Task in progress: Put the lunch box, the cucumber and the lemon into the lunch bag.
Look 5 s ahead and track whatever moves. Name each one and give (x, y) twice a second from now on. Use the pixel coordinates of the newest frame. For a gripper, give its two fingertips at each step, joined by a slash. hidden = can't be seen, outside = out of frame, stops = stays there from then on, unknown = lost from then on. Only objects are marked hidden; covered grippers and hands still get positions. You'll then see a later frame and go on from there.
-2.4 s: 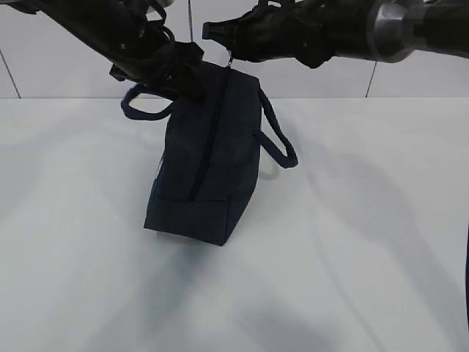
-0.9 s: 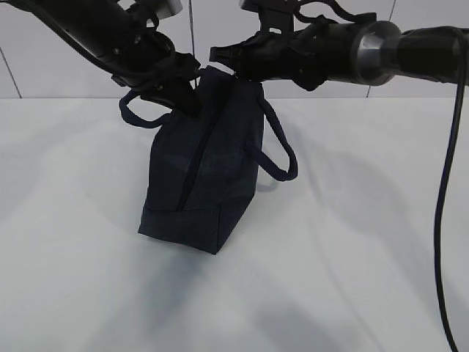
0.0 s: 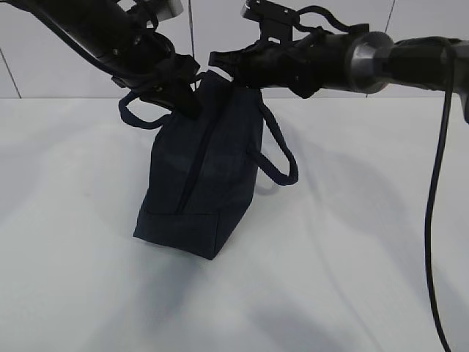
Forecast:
dark blue lunch bag: (202, 166) (202, 165) (201, 166) (200, 168) (196, 172) (193, 175) (191, 177) (189, 181) (187, 184) (185, 187) (184, 187)
robot's left gripper: (197, 115)/(197, 115) (192, 97)/(207, 96) (204, 101)/(220, 97) (215, 110)/(215, 110) (209, 108)/(209, 108) (208, 112)/(208, 112) (208, 113)/(208, 113) (208, 116)/(208, 116) (207, 119)/(207, 119) stops
robot's right gripper: (240, 70)/(240, 70) (245, 62)/(245, 62) (245, 62)/(245, 62) (246, 61)/(246, 61) (246, 76)/(246, 76) (247, 89)/(247, 89) (249, 101)/(249, 101) (250, 109)/(250, 109) (248, 118)/(248, 118) (249, 123)/(249, 123) (247, 126)/(247, 126)

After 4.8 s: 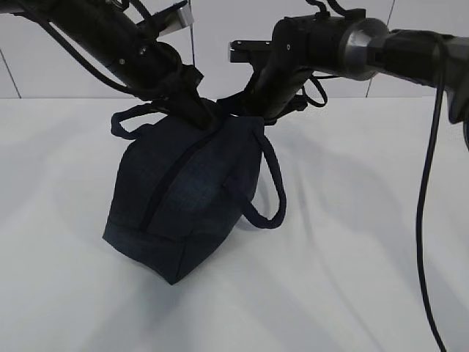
dark blue lunch bag: (184, 188) (184, 186) (173, 183) stops
robot's left gripper: (206, 122)/(206, 122) (206, 121)/(207, 121) (185, 117)/(193, 117) (169, 108)/(182, 107) (143, 89)/(164, 87) (80, 10)/(104, 10) outside outside outside stops
robot's right gripper: (246, 130)/(246, 130) (244, 115)/(247, 115) (232, 103)/(258, 99) (249, 78)/(277, 72) (266, 31)/(297, 24) outside outside outside outside outside outside

